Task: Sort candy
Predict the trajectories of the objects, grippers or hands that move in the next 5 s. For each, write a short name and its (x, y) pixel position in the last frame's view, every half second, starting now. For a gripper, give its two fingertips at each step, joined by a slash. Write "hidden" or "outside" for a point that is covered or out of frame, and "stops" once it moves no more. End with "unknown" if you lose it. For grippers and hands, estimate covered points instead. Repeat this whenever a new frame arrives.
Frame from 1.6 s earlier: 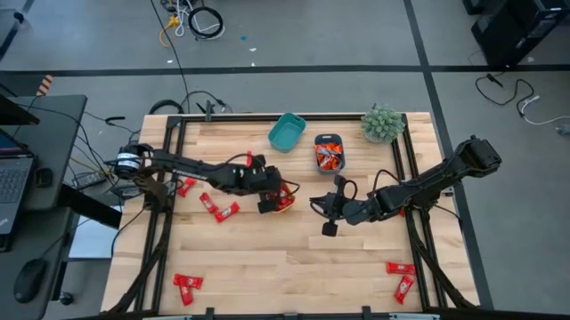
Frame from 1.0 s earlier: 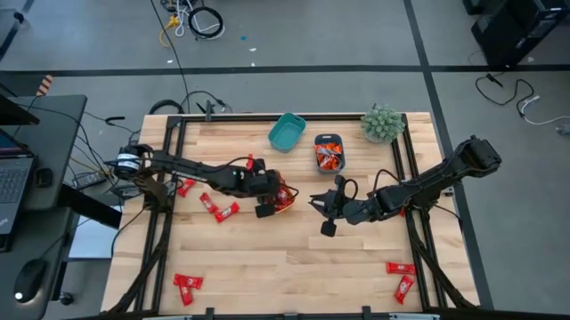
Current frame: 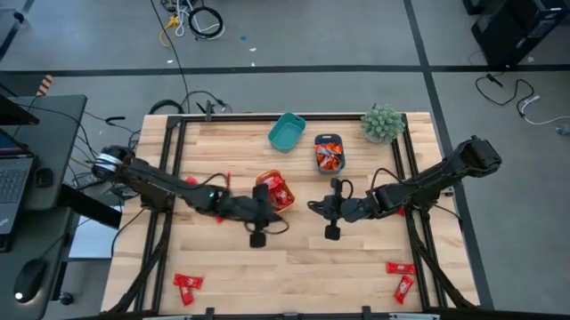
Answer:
orange tub of red candies: (275, 191) (267, 187) (259, 183) (253, 179) (251, 173) (249, 167) stops
teal tub: (287, 132) (287, 132) (287, 132) (287, 133) (289, 133) (292, 134) (289, 153) (291, 170) stops
robot's left gripper: (283, 217)/(283, 218) (276, 229)/(276, 229) (276, 224)/(276, 224) (270, 200)/(270, 200) (268, 186)/(268, 186) (266, 187)/(266, 187) (264, 187)/(264, 187) (269, 192)/(269, 192) stops
robot's right gripper: (310, 208)/(310, 207) (297, 203)/(297, 203) (276, 196)/(276, 196) (286, 161)/(287, 159) (286, 154)/(289, 147) (281, 155)/(283, 149) (285, 172)/(285, 171) (297, 194)/(296, 192) (296, 201)/(292, 189) (339, 208)/(338, 199) (377, 214)/(381, 200)

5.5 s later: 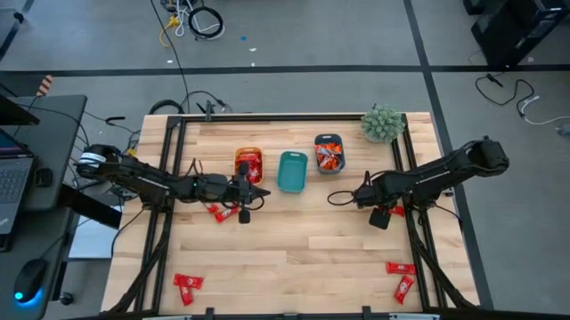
red wrapped candy bar: (391, 208) (379, 209) (328, 197) (309, 188) (290, 180) (285, 175) stops
robot's right gripper: (382, 214)/(386, 202) (372, 211)/(373, 207) (322, 196)/(322, 195) (294, 169)/(294, 169) (287, 175)/(287, 175) (291, 178)/(295, 170) (337, 219)/(339, 208) (371, 258)/(375, 243) (392, 274)/(395, 256) (395, 280)/(396, 262) (394, 271)/(395, 265)

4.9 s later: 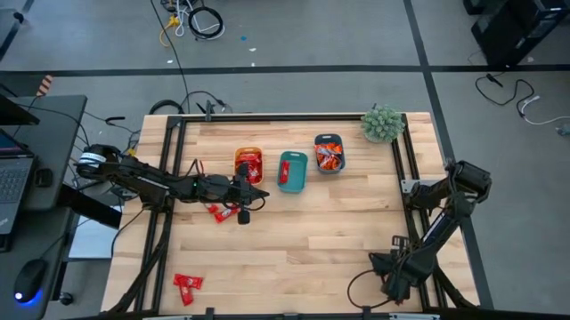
red wrapped candy bar: (403, 289) (403, 289) (403, 289) (403, 289) (403, 289) (403, 289) (403, 289) (403, 289) (403, 289) (393, 282) (367, 262)
robot's right gripper: (396, 274)/(396, 264) (377, 260)/(377, 255) (310, 216)/(311, 212) (288, 172)/(290, 169) (287, 167)/(292, 162) (289, 175)/(294, 165) (347, 236)/(347, 223) (388, 274)/(388, 270) (406, 288)/(406, 288) (410, 290)/(410, 290) (376, 275)/(376, 275)

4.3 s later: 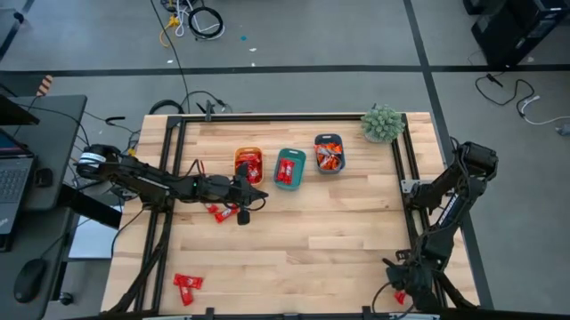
red wrapped candy bar: (403, 290) (378, 270) (352, 251) (326, 231) (326, 231) (326, 230) (325, 226) (322, 216) (319, 208) stops
robot's left gripper: (268, 195)/(268, 195) (268, 195)/(268, 195) (268, 195)/(268, 195) (268, 195)/(268, 195) (269, 195)/(269, 195) (269, 194)/(269, 194) (268, 190)/(268, 190) (256, 194)/(256, 194) (248, 192)/(248, 192) (251, 197)/(251, 197) (252, 196)/(252, 196)
robot's right gripper: (411, 292)/(411, 292) (397, 285)/(397, 285) (345, 245)/(345, 245) (315, 212)/(315, 211) (323, 233)/(324, 230) (327, 259)/(327, 259) (324, 247)/(324, 247) (327, 227)/(327, 227) (326, 220)/(326, 220) (331, 217)/(333, 213) (330, 211)/(333, 206)

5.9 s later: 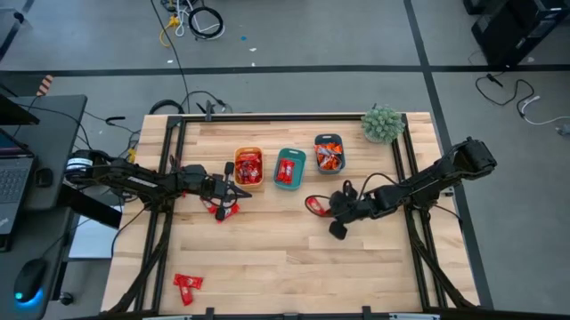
red wrapped candy bar: (318, 207) (317, 207) (317, 208) (315, 207) (305, 200) (291, 164) (293, 171) stops
robot's left gripper: (252, 196)/(252, 196) (252, 196)/(252, 196) (252, 196)/(252, 196) (252, 196)/(252, 196) (252, 195)/(252, 195) (252, 194)/(252, 194) (253, 193)/(253, 193) (257, 197)/(257, 197) (234, 210)/(234, 210) (227, 209)/(230, 215) (223, 206)/(228, 219)
robot's right gripper: (326, 213)/(327, 213) (317, 214)/(318, 212) (312, 218)/(321, 205) (312, 212)/(319, 204) (300, 203)/(301, 201) (289, 164)/(291, 162) (285, 168)/(291, 163) (294, 198)/(294, 198) (299, 209)/(299, 209) (296, 209)/(296, 209) (295, 212)/(295, 212)

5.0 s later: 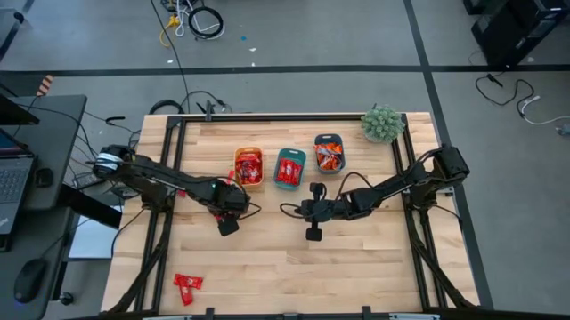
red wrapped candy bar: (227, 212) (227, 212) (230, 214) (251, 197) (282, 167) (290, 168) stops
robot's left gripper: (223, 206)/(228, 220) (224, 206)/(229, 218) (227, 214)/(229, 218) (251, 208)/(252, 212) (288, 174)/(290, 176) (293, 169)/(296, 171) (290, 170)/(294, 175) (276, 171)/(276, 173) (235, 188)/(235, 188) (210, 204)/(211, 205) (210, 198)/(209, 209)
robot's right gripper: (295, 212)/(295, 212) (295, 212)/(295, 212) (295, 216)/(295, 216) (301, 219)/(301, 219) stops

